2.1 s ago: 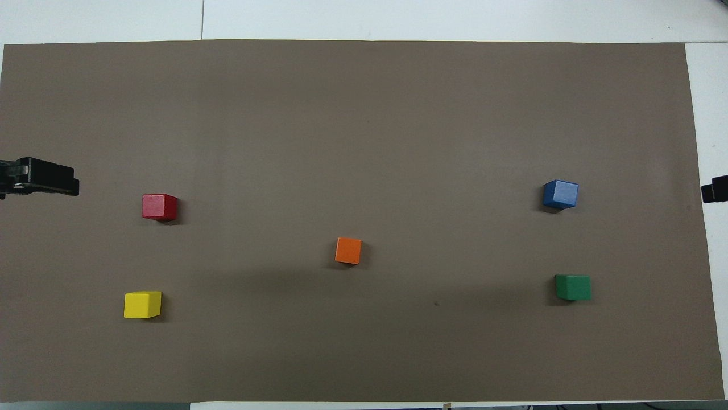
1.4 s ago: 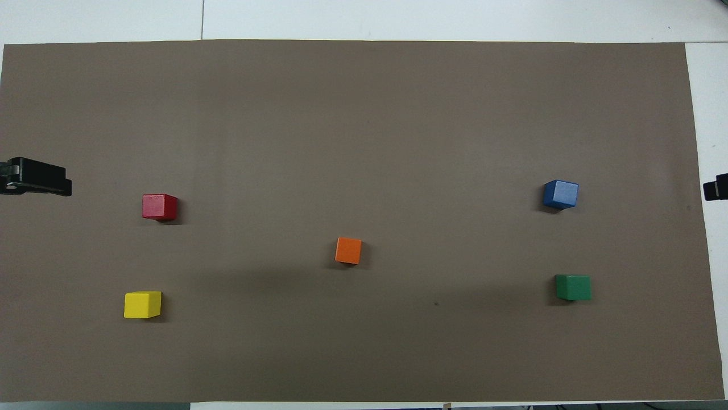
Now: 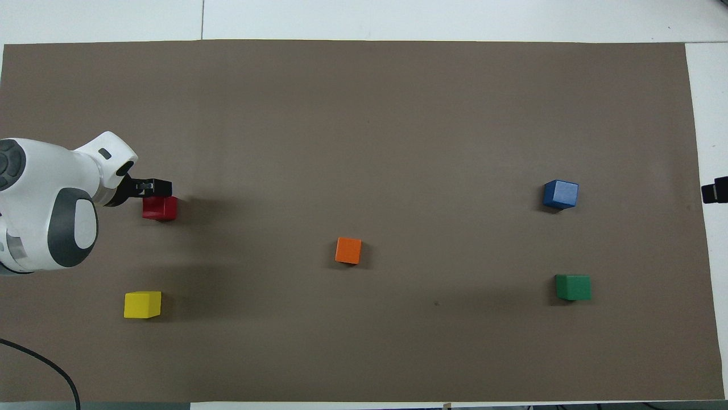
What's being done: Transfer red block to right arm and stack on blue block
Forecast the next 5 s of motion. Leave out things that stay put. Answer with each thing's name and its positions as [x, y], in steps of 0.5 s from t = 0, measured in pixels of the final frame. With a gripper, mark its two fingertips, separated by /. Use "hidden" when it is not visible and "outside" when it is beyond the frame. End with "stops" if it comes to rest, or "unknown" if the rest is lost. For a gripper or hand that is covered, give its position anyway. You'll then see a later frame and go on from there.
red block: [159, 207] [157, 207] [144, 203] [208, 241] [267, 261] [299, 243] [299, 250] [303, 254] [308, 259] stops
robot's left gripper: [164, 189]/[123, 190] [170, 199]/[141, 200] [160, 193]/[135, 201] [242, 239]/[215, 264] [309, 208]/[298, 247] [305, 216]/[296, 256] [304, 221]/[295, 261] [309, 226]/[299, 265] [314, 231]/[304, 270] stops
robot's right gripper: outside/[709, 194] [714, 199]/[662, 199] [614, 194]/[586, 196] [539, 196]/[537, 193] [458, 203]/[479, 200] [394, 226]/[436, 232] [355, 234]/[408, 239] [333, 236]/[378, 246] [303, 237]/[348, 250] [291, 239]/[336, 256] [291, 239]/[320, 251]

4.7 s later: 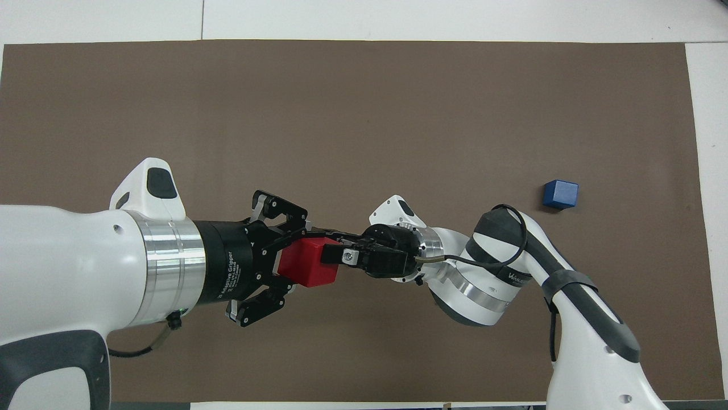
red block: [311, 261] [309, 260] [308, 257] [309, 237] [328, 201] [354, 195] [399, 194] [453, 192] [532, 197] [569, 196] [572, 191]
robot's left gripper: [316, 233]/[306, 272] [316, 232]/[306, 271] [312, 216]/[295, 286] [234, 181]/[220, 249] [136, 162]/[103, 212] [61, 197]/outside [56, 180]/outside [70, 191]/[4, 196] [65, 204]/outside [70, 203]/[2, 207] [82, 203]/[16, 206]
robot's right gripper: [291, 240]/[325, 253] [291, 239]/[320, 251] [291, 237]/[318, 249] [289, 224]/[314, 234] [311, 185]/[326, 186] [348, 183]/[344, 185] [403, 184]/[384, 188] [479, 183]/[455, 185] [566, 190]/[537, 190] [584, 189]/[555, 184] [583, 184]/[555, 179]

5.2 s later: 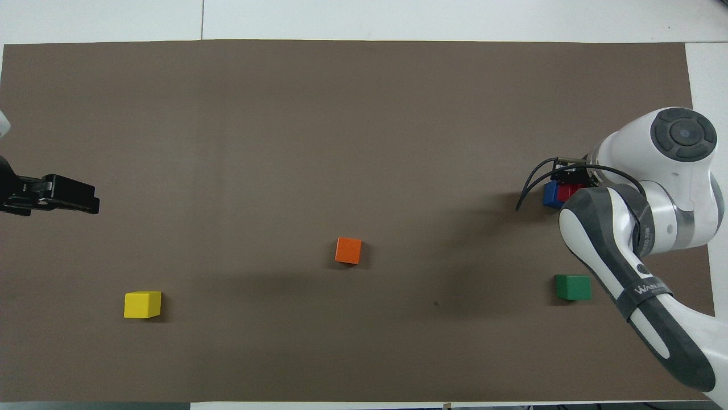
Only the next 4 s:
robot's right gripper: [587, 184]/[560, 179] [583, 184]/[557, 178] [581, 183]/[555, 177] [590, 184]/[549, 175] [636, 149]/[582, 147] [687, 145]/[624, 149] [723, 177]/[657, 183] outside/[677, 187] outside/[677, 191]

